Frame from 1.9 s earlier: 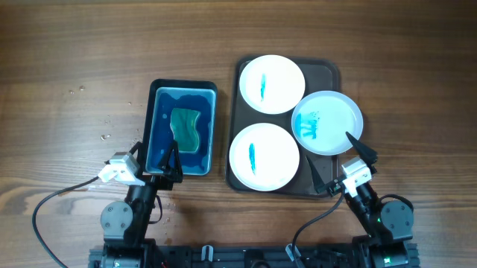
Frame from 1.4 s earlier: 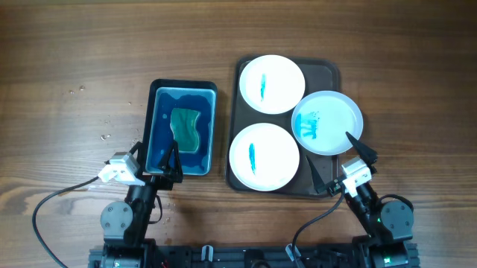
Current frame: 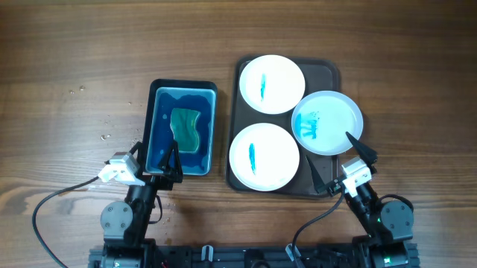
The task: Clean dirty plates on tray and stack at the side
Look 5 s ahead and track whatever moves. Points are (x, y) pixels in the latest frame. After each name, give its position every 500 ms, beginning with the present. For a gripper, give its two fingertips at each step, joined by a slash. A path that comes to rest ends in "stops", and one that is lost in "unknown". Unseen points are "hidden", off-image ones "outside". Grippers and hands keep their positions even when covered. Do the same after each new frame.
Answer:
robot's left gripper: (142, 143)/(174, 142) (142, 143)/(174, 142) (142, 143)/(174, 142) (142, 143)/(174, 142) (142, 143)/(174, 142) (142, 143)/(174, 142) (142, 143)/(174, 142) (148, 143)/(178, 144) (154, 136)/(183, 144) (156, 129)/(188, 118) (160, 148)/(186, 136)
robot's right gripper: (308, 155)/(345, 134) (308, 155)/(345, 134) (308, 155)/(345, 134) (308, 155)/(345, 134) (308, 155)/(345, 134) (308, 155)/(345, 134) (308, 155)/(345, 133) (296, 170)/(327, 140) (301, 175)/(334, 140) (300, 136)/(331, 112) (301, 146)/(322, 141)

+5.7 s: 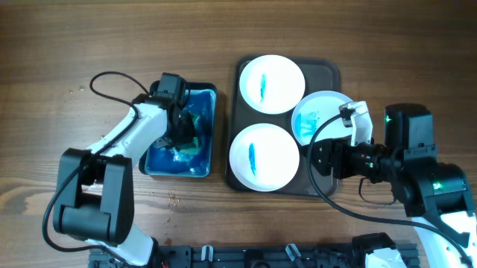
green sponge: (186, 134) (184, 134) (183, 136) (183, 136) (185, 136) (186, 136) (185, 129) (202, 129) (221, 135) (241, 142) (261, 144)
white plate: (264, 157) (264, 157) (264, 157) (264, 157) (264, 157) (264, 157) (264, 157) (265, 156) (264, 153) (263, 150) (266, 147)
robot's left gripper: (176, 142)/(187, 139) (180, 121)/(186, 120) (181, 121)/(185, 121) (167, 125)/(192, 121) (171, 133)/(192, 128) (184, 139)/(184, 139) (182, 127)/(182, 127) (209, 135)/(209, 135) (262, 156)/(262, 156) (236, 150)/(237, 150) (261, 144)/(261, 144)
robot's right gripper: (303, 149)/(321, 146) (304, 149)/(324, 146) (307, 141)/(327, 142) (308, 140)/(327, 142) (308, 148)/(328, 148) (311, 157)/(326, 158) (290, 159)/(301, 160) (297, 154)/(297, 154) stops

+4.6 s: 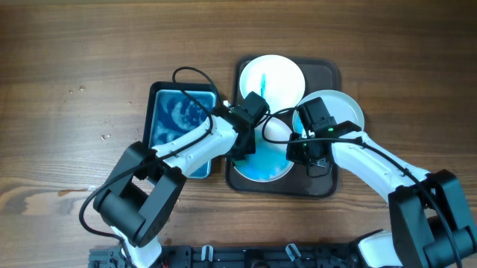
green sponge: (244, 144) (266, 144) (270, 141) (271, 138) (271, 135) (275, 149) (258, 150) (231, 144) (194, 145) (179, 146) (179, 147)
white plate: (263, 149) (267, 147) (268, 145) (269, 144) (270, 142) (270, 143) (269, 145) (268, 145) (267, 148) (252, 140) (209, 125)
robot's left gripper: (235, 149)/(235, 149) (268, 148)/(268, 148) (245, 150)/(245, 150) (238, 145)/(238, 145) (270, 138)/(270, 138) (288, 160)/(289, 160) (249, 155)/(249, 155) (236, 134)/(236, 134) (170, 138)/(170, 138) (163, 136)/(193, 126) (137, 137)/(176, 124)
robot's right gripper: (295, 155)/(295, 155) (298, 155)/(299, 155) (298, 155)/(298, 155) (296, 155)/(297, 155) (300, 154)/(300, 154) (301, 155)/(301, 155) (299, 153)/(299, 153) (298, 153)/(299, 153) (297, 150)/(298, 151) (301, 150)/(302, 150) (231, 109)/(232, 109)

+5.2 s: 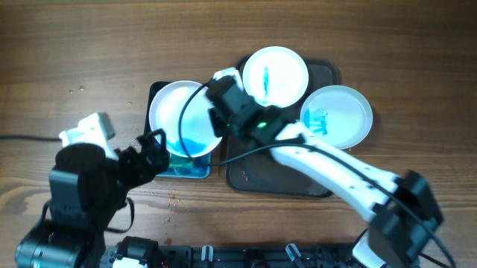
white plate: (186, 119) (188, 111) (190, 103) (192, 95) (189, 92) (187, 90) (184, 89) (190, 92) (216, 91) (295, 97) (405, 111)
robot's left gripper: (122, 150)/(161, 133) (108, 173)/(147, 151) stops
robot's right gripper: (221, 108)/(222, 108) (214, 95)/(214, 95) (208, 91)/(209, 91) (209, 89)/(210, 89) (207, 86)/(207, 86) (206, 85)/(206, 85) (206, 84)/(206, 84) (207, 85)/(208, 85) (252, 89)/(252, 89) (354, 89)/(355, 89) (454, 131)/(454, 131)

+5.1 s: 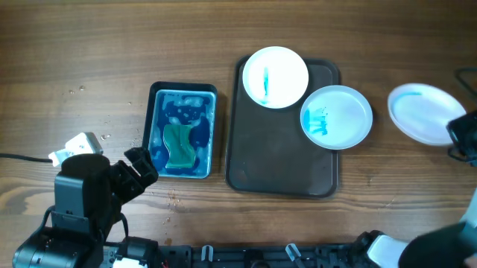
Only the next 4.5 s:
white plate: (427, 114) (408, 134) (390, 135) stops
light blue plate: (336, 117) (336, 117) (336, 117) (335, 117) (333, 118) (301, 135) (278, 155) (274, 159) stops
robot's left gripper: (106, 173)/(145, 151) (106, 173)/(145, 151) (106, 174)/(145, 151) (106, 174)/(145, 151) (106, 173)/(145, 151) (106, 173)/(145, 151) (106, 173)/(145, 151) (106, 167)/(145, 144) (107, 161)/(145, 139) (155, 165)/(185, 152)
robot's right gripper: (459, 140)/(460, 140) (431, 163)/(431, 164) (389, 145)/(404, 160) (378, 103)/(393, 111) (360, 129)/(360, 129) (344, 134)/(344, 134) (307, 152)/(318, 154) (288, 135)/(302, 134) stops

